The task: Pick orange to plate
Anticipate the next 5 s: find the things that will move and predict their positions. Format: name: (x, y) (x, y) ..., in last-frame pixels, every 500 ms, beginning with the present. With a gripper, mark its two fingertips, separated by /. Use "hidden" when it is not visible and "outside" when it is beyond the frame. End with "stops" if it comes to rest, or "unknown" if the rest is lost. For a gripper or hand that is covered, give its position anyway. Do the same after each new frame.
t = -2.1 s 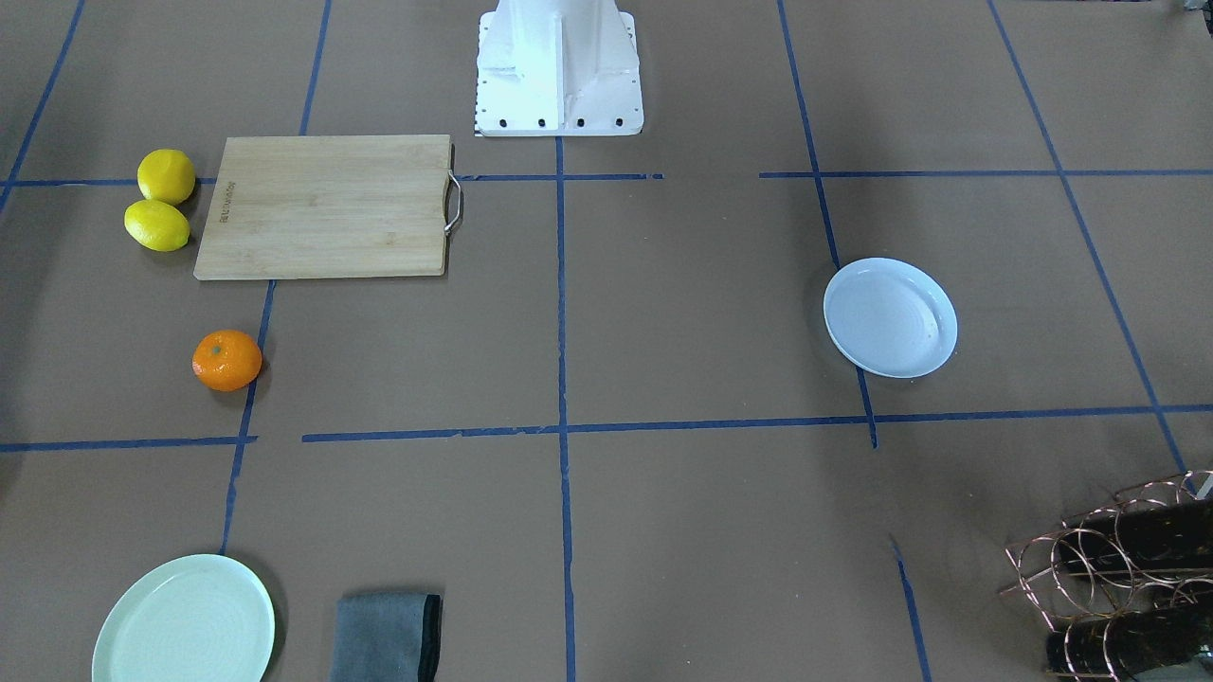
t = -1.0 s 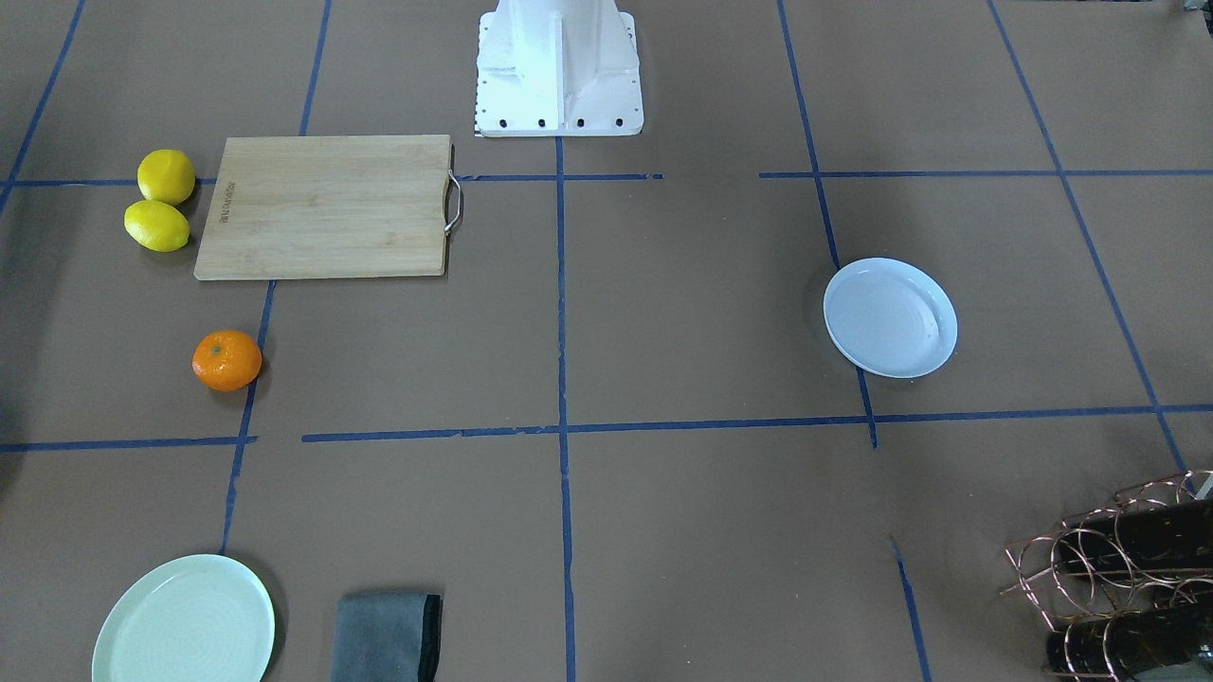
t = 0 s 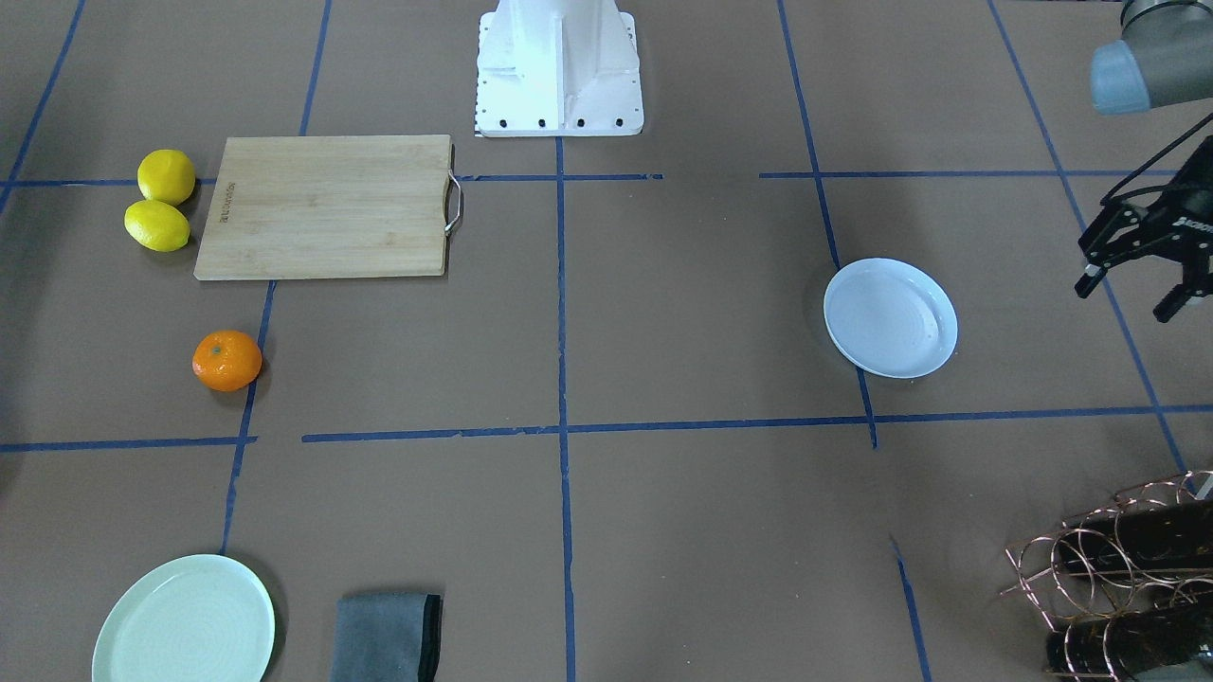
pale blue plate: (889, 316) (889, 316) (889, 316) (889, 316) (857, 314) (825, 312) (766, 316) (617, 339) (580, 343) (562, 343) (561, 343)
robot's left gripper: (1158, 316)/(1082, 292) (1037, 328)/(1003, 324) (978, 329)/(950, 327) (967, 329)/(939, 329) (951, 328)/(939, 328) (925, 320)/(923, 320) (833, 329)/(832, 329) (679, 347)/(677, 346) (641, 346)/(639, 346) (633, 342)/(630, 342) (656, 336)/(613, 327)

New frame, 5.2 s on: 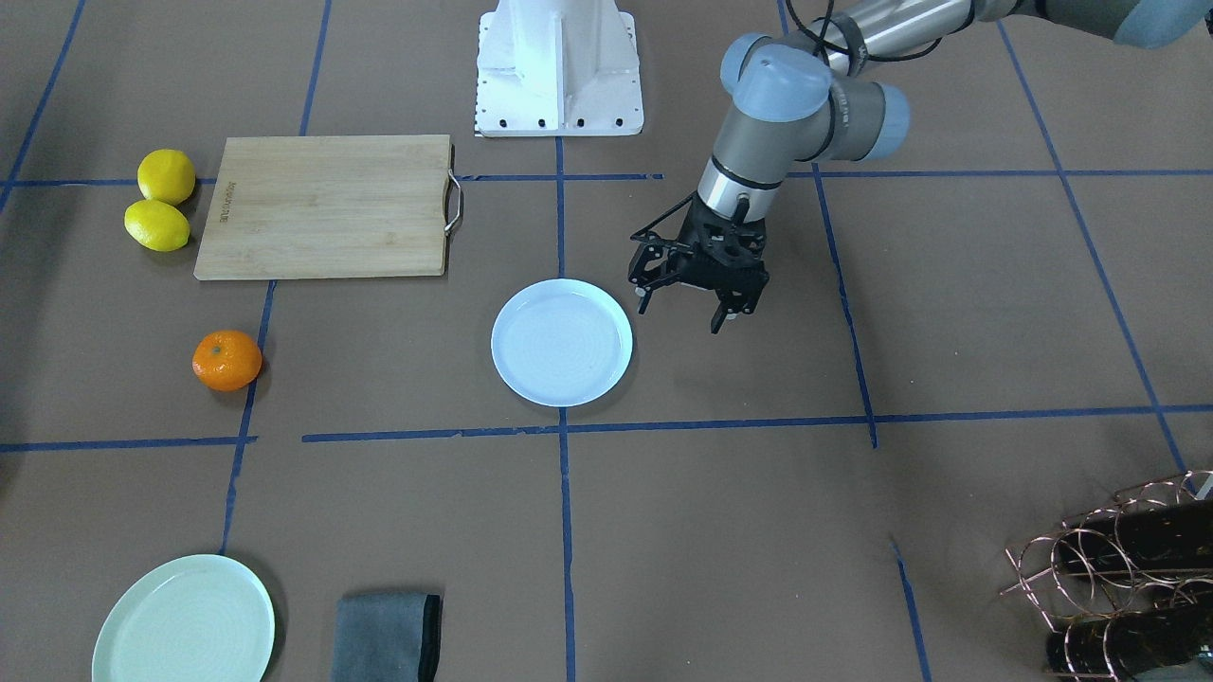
orange: (227, 360) (227, 360) (227, 360) (227, 360) (227, 360) (227, 360) (227, 360) (227, 360) (239, 361) (328, 357) (475, 348)
robot's left gripper: (708, 329)/(642, 311) (944, 323)/(864, 296) outside/(1173, 291) outside outside outside stops
robot's right gripper: outside outside (6, 313)/outside (70, 315)/outside (177, 330)/(92, 349) (235, 343)/(157, 358) (253, 353)/(178, 368) (258, 358)/(184, 372) (272, 360)/(202, 373) (338, 364)/(277, 377) (515, 356)/(454, 357)

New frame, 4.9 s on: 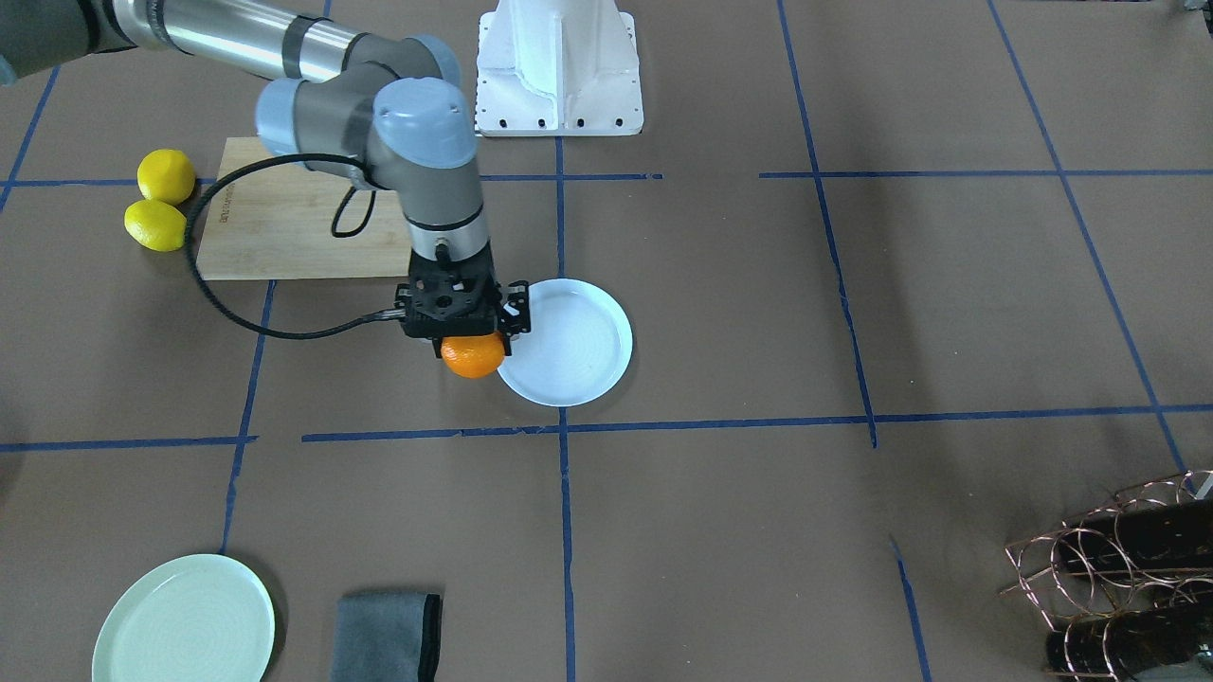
orange: (472, 349) (503, 344) (534, 339) (557, 335) stops
robot's right gripper: (500, 356)/(438, 358) (581, 351)/(525, 349) (585, 347)/(530, 345) (593, 344)/(528, 342) (560, 355)/(486, 359) (282, 405)/(188, 433) outside outside outside stops

